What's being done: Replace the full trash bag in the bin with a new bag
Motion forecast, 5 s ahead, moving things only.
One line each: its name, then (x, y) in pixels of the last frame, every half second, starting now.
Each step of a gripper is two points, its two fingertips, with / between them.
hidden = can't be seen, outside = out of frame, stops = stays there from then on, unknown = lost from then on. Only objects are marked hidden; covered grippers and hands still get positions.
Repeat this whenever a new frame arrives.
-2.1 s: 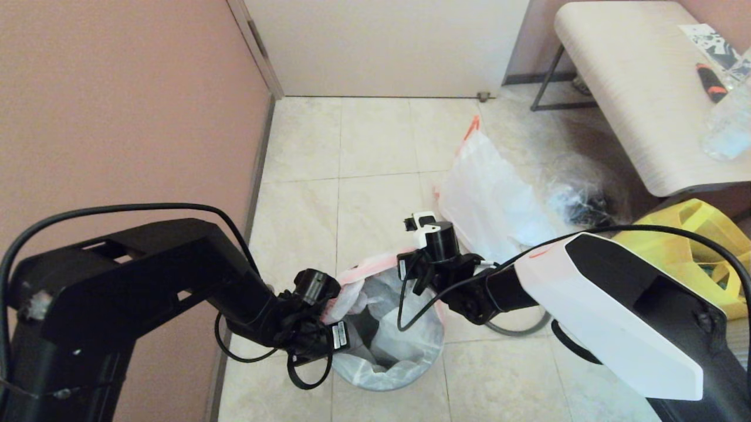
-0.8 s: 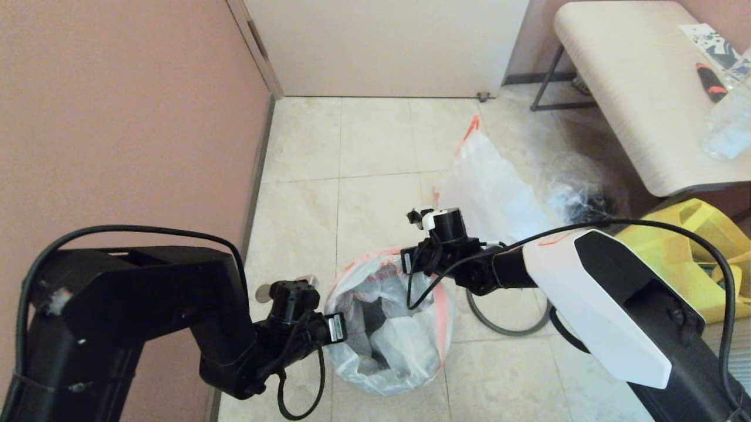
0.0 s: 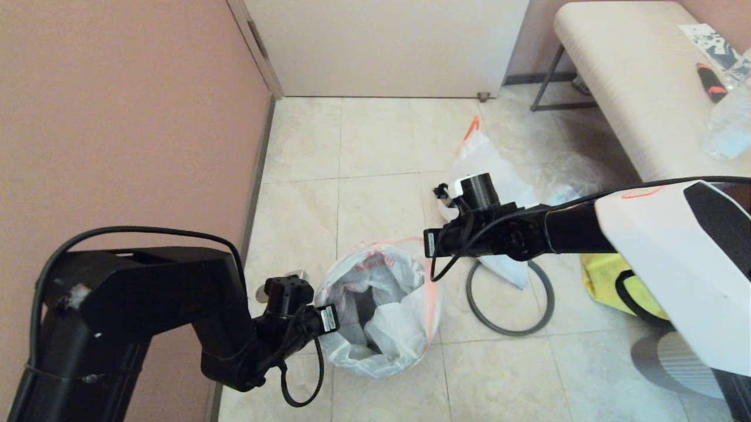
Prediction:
robot's left gripper: (327, 314)/(332, 313) (323, 316)/(339, 312) (317, 312)/(351, 306) (303, 290)/(317, 286) (316, 290)/(316, 290) stops
robot's right gripper: (430, 242)/(431, 242) (433, 249)/(434, 249) (438, 247)/(439, 247) (432, 269)/(433, 268) (417, 282)/(417, 281) (419, 284)/(420, 284) (428, 278)/(429, 277) (441, 276)/(442, 276) (451, 278)/(452, 277) (456, 286)/(457, 285) (429, 251)/(430, 251)

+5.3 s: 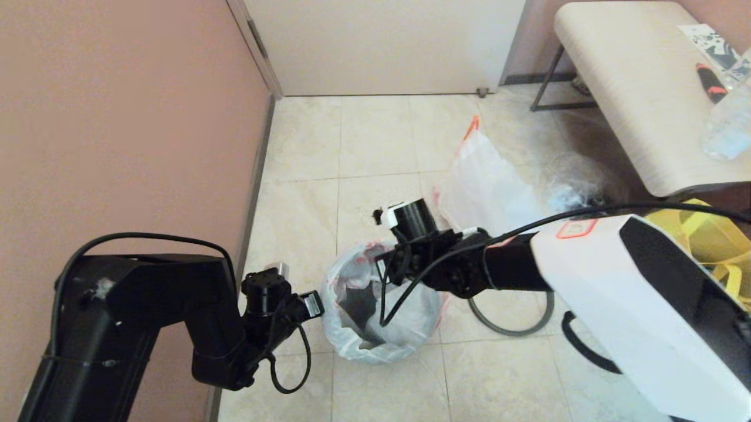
white bin liner with red print: (385, 301) (387, 302) (399, 312) (395, 307) (391, 301) stops
round gray trash bin: (381, 304) (383, 304) (397, 313) (393, 308) (389, 303) stops
robot's right gripper: (396, 253)/(397, 253) (386, 312)/(387, 311) (403, 325)/(403, 325) (384, 309)/(385, 309) (498, 288)/(499, 288) (564, 302)/(565, 302) (566, 297)/(567, 297) (560, 306)/(561, 306) (558, 297)/(575, 296) (546, 301)/(573, 298) (553, 311)/(567, 308)

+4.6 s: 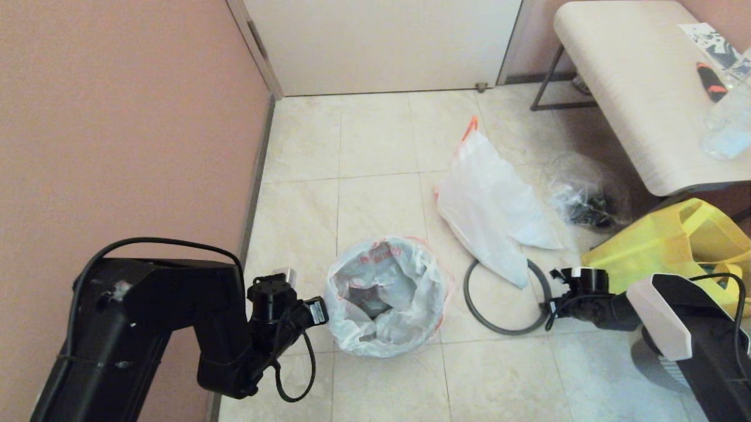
white bin liner with red print: (388, 298) (388, 298) (388, 298) (388, 298) (388, 298) (388, 298) (388, 298) (386, 299) (382, 300) (377, 301) (372, 304)
gray bin ring: (507, 293) (510, 310) (524, 321) (544, 300) (489, 261) (428, 268) (399, 280) (387, 291) (381, 296) (377, 299) (371, 301)
full white drawstring trash bag: (493, 207) (494, 210) (492, 218) (490, 224) stops
robot's left gripper: (318, 300)/(319, 300) (319, 300)/(320, 300) (319, 300)/(319, 300) (319, 301)/(320, 300) (312, 287)/(313, 287) (306, 249)/(307, 249) (294, 227)/(294, 227) (298, 230)/(298, 230) stops
robot's right gripper: (545, 303)/(574, 299) (558, 312)/(562, 311) (568, 315)/(570, 315) (604, 290)/(607, 289) (557, 245)/(560, 245) (486, 248)/(489, 248) (454, 256)/(456, 255) (440, 269)/(442, 269) (439, 270)/(441, 269) (432, 272)/(434, 272) (426, 274)/(429, 273)

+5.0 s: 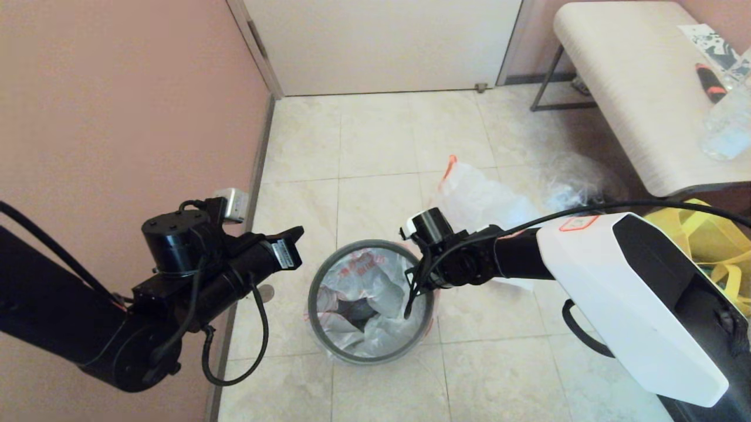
robot's left gripper: (300, 230)/(301, 230) (301, 230)/(302, 230) (301, 231)/(302, 231) (302, 232)/(302, 232) (318, 264)/(319, 264) (320, 295)/(320, 295) (316, 309)/(317, 309) (318, 314)/(319, 314) (316, 298)/(316, 298) (271, 210)/(272, 210) (90, 200)/(91, 200)
robot's right gripper: (426, 274)/(429, 273) (423, 278)/(425, 277) (422, 282)/(425, 280) (411, 280)/(435, 268) (397, 272)/(435, 260) (398, 276)/(414, 274) (411, 285)/(412, 285) (412, 290)/(413, 290) (413, 273)/(413, 273) (511, 226)/(512, 226) (700, 262)/(702, 262)

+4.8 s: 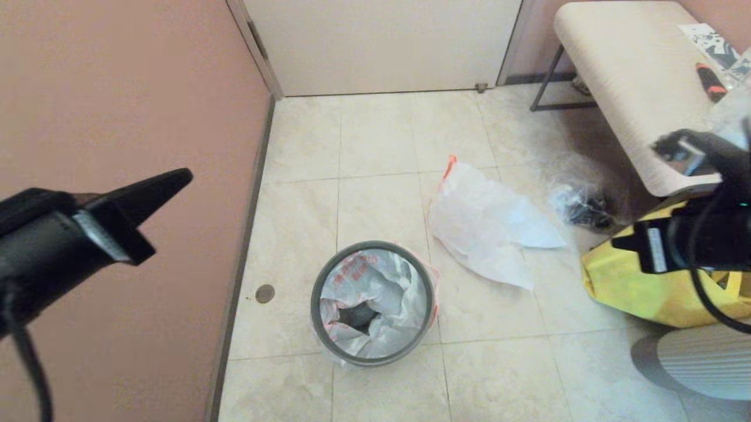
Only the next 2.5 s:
robot's left gripper: (186, 177)/(187, 177) outside outside outside outside outside
robot's right gripper: (616, 238)/(618, 237) outside outside outside outside outside

